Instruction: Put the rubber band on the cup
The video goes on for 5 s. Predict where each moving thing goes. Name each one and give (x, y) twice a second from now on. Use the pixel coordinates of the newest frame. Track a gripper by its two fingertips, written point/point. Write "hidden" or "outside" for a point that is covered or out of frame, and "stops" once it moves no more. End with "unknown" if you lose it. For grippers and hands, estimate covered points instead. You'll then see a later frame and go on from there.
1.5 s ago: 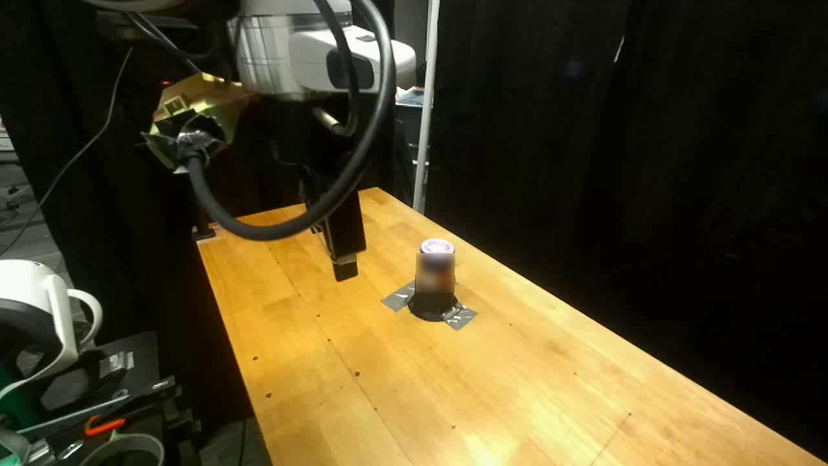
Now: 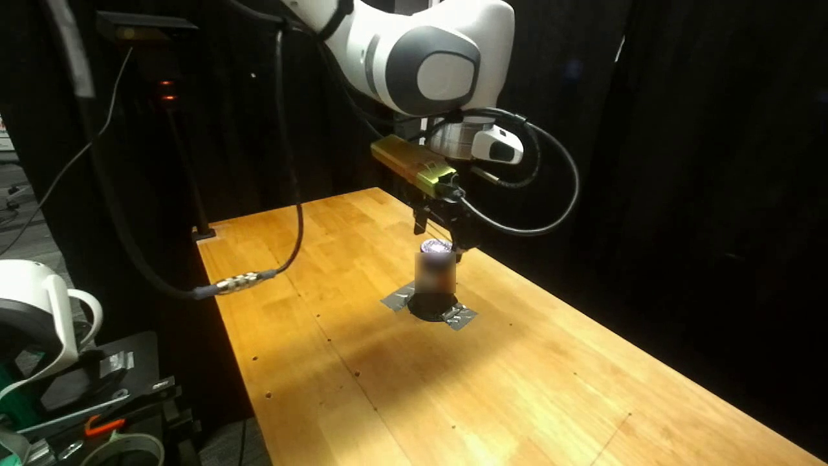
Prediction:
thin rubber band: (440, 239) (462, 234) (459, 242) (448, 249) (437, 257) (435, 265) (433, 271) hidden hidden (422, 283) hidden
gripper: (453, 262)/(421, 235) (478, 254)/(445, 232) (473, 263)/(441, 241) (456, 273)/(424, 250) (445, 284)/(411, 260) (445, 293)/(408, 270) (444, 294)/(416, 280) (430, 298)/(425, 295) (419, 313)/(416, 312) (408, 294)/(405, 293) (408, 281)/(406, 281)

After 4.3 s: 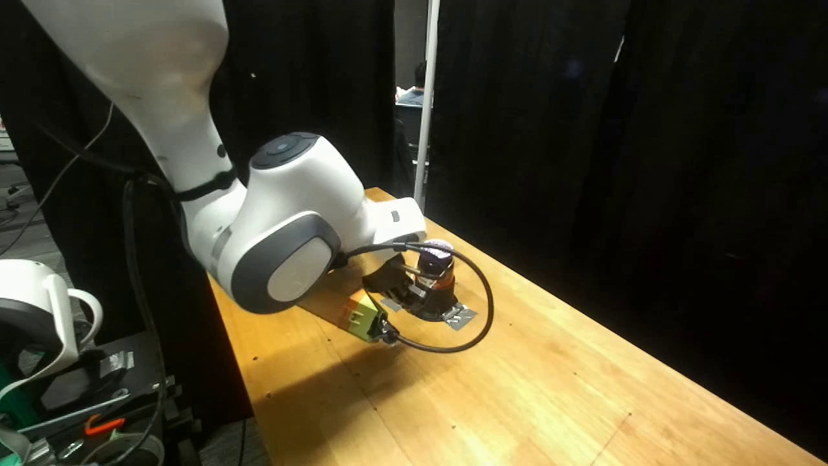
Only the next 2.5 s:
thin rubber band: (422, 283) hidden hidden hidden hidden (461, 256)
gripper: (413, 308)/(410, 307) (406, 288)/(404, 287) (411, 269)/(408, 268) (420, 264)/(413, 264) (447, 251)/(416, 246) (486, 293)/(441, 277)

